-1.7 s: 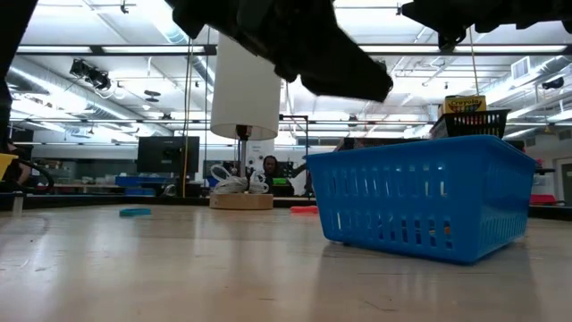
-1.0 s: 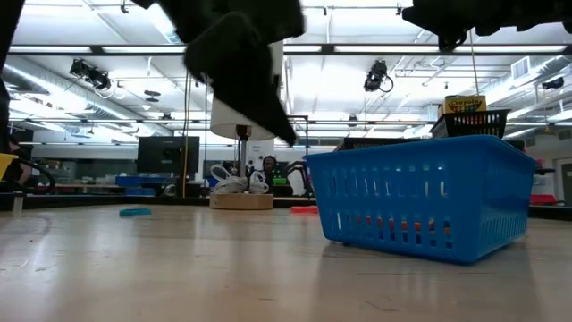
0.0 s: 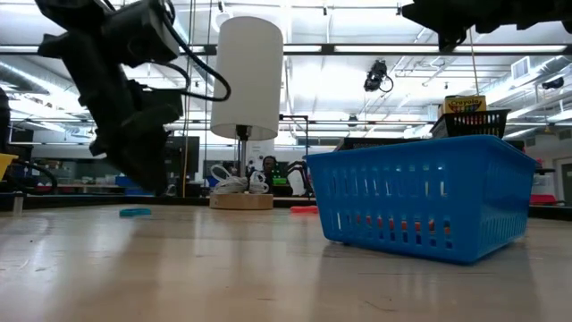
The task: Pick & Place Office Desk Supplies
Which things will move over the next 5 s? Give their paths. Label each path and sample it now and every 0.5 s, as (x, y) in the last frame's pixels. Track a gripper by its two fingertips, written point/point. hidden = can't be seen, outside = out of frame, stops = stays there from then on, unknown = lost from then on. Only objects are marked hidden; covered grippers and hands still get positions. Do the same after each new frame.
teal strap: (135, 212) (135, 212) (146, 201) (201, 146) (259, 104) (333, 112) (385, 125) (388, 132) (390, 137) hidden hidden
robot's left gripper: (150, 191)/(162, 191) (128, 213)/(139, 215) (136, 219)/(139, 221) (181, 194)/(181, 194) (269, 74)/(269, 74) (322, 118)/(322, 118) (375, 150)/(375, 150) (384, 143)/(383, 133) (385, 139)/(379, 128) (379, 136)/(379, 139) (316, 159)/(313, 172)

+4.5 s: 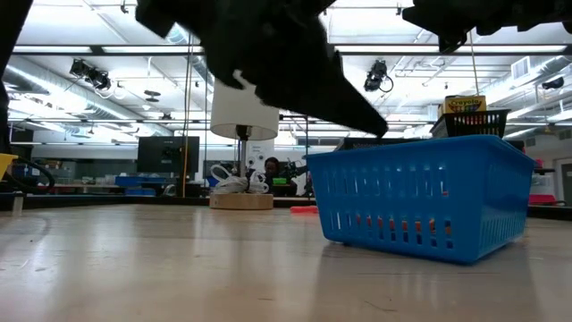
small red plastic item: (306, 209) (306, 209) (306, 209) (306, 209) (306, 209) (306, 209) (306, 209) (306, 209) (317, 186) (327, 163) (334, 97)
robot's left gripper: (379, 136)/(379, 139) (316, 159)/(313, 172) (303, 177)/(299, 184) (302, 184)/(300, 187) (300, 206)/(297, 209) (294, 211)/(291, 213) (307, 204)/(305, 208) (302, 210)/(301, 215) (298, 214)/(297, 215) (302, 205)/(302, 205) (348, 100)/(348, 100)
robot's right gripper: outside/(402, 14) (414, 7)/(403, 21) (414, 7)/(403, 21) (413, 7)/(403, 20) (413, 8)/(402, 21) (413, 9)/(402, 22) (413, 9)/(403, 22) stops

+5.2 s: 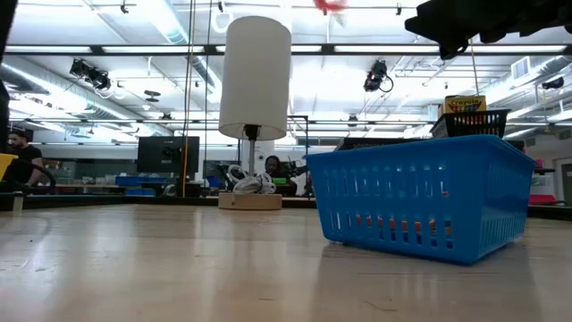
orange strap: (400, 224) (400, 224) (400, 224) (400, 224) (400, 224) (400, 224) (401, 224) (399, 223) (384, 221) (380, 220) (377, 220)
small red plastic item: (330, 3) hidden (6, 16) hidden hidden hidden hidden hidden hidden hidden hidden
blue plastic basket: (422, 197) (422, 197) (422, 197) (422, 197) (422, 197) (422, 197) (422, 197) (420, 198) (411, 198) stops
robot's left gripper: outside outside outside outside outside outside (120, 2)/outside outside outside stops
robot's right gripper: (417, 11)/(405, 25) (419, 7)/(407, 21) (424, 4)/(410, 21) (411, 18)/(394, 35) (412, 23)/(390, 44) (427, 78)/(409, 96) (538, 148)/(476, 152) (505, 198)/(468, 176) (442, 174)/(425, 152) (429, 146)/(417, 134) (466, 59)/(429, 81)

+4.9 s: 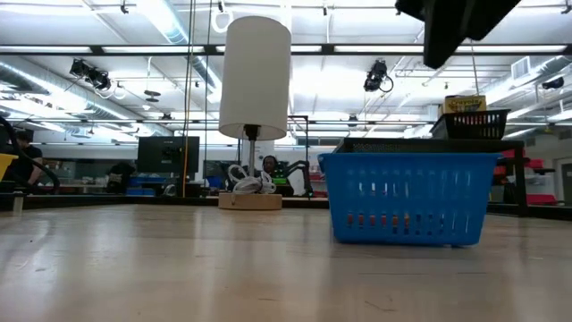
orange strap: (377, 220) (377, 220) (379, 220) (393, 216) hidden hidden hidden hidden hidden hidden hidden
blue plastic basket: (409, 198) (409, 198) (406, 197) (410, 179) (404, 78) (394, 53) (400, 76) (405, 98) (411, 118) (413, 120) (415, 122)
robot's left gripper: outside outside outside outside outside outside outside (251, 1)/outside stops
robot's right gripper: (463, 49)/(428, 72) (462, 162)/(424, 163) (424, 218)/(408, 211) (444, 204)/(443, 204) (421, 81)/(421, 81) (407, 60)/(407, 60) (411, 96)/(411, 96) (415, 113)/(415, 113) (421, 117)/(421, 117) (419, 123)/(419, 123) (429, 126)/(429, 126)

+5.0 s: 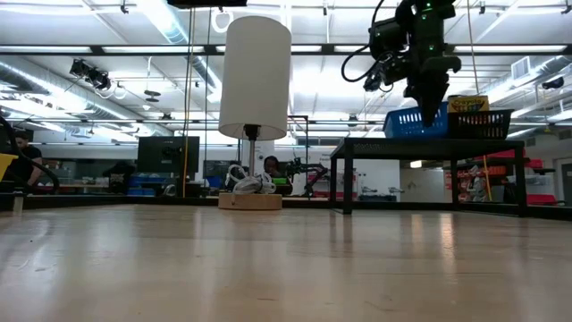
small red plastic item: hidden hidden hidden hidden hidden hidden hidden hidden hidden (106, 236) (125, 236)
yellow plastic basket: (4, 166) (4, 166) (4, 166) (4, 166) (4, 166) (4, 166) (4, 166) (23, 182) (89, 189) (168, 189) (189, 189)
robot's left gripper: (251, 4)/outside (251, 4)/outside (251, 4)/outside outside (96, 35)/(43, 12) outside outside outside outside (177, 217)/(177, 217) (15, 214)/(15, 214)
robot's right gripper: (429, 126)/(429, 126) (429, 125)/(428, 127) (419, 125)/(415, 125) (394, 94)/(391, 96) (370, 19)/(358, 30) (384, 14)/(365, 28) (383, 12)/(365, 27) (383, 24)/(367, 34) (392, 13)/(375, 26) outside/(375, 12) (418, 3)/(387, 33)

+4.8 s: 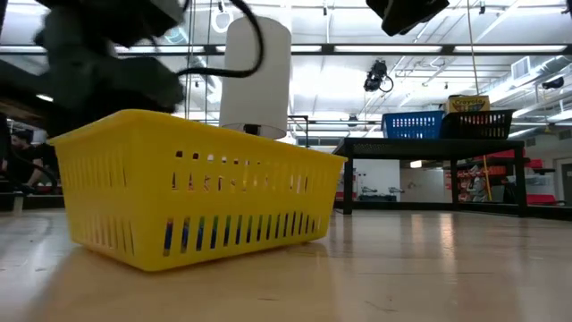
small red plastic item: (125, 236) (125, 236) (222, 236) (265, 235) (277, 234) (277, 234) (332, 227) (352, 218) stops
yellow plastic basket: (189, 189) (189, 189) (250, 191) (297, 193) (310, 194) (310, 194) (362, 196) (371, 197) (364, 197) stops
robot's left gripper: (105, 228)/(105, 228) (70, 217)/(69, 217) (131, 158)/(131, 158) (239, 180)/(239, 180) (249, 194)/(249, 194) (281, 156)/(280, 156) (285, 121)/(285, 121) (286, 91)/(285, 91) (285, 89)/(285, 89) (259, 65)/(259, 65) (202, 20)/(201, 20)
robot's right gripper: (418, 3)/(387, 33) (416, 1)/(385, 31) (417, 2)/(385, 32) (380, 40)/(359, 62) (357, 151)/(348, 160) (358, 178)/(349, 184) (351, 185)/(349, 184) (348, 183)/(347, 179) (343, 179)/(342, 175) (362, 130)/(355, 130) (374, 138)/(358, 140)

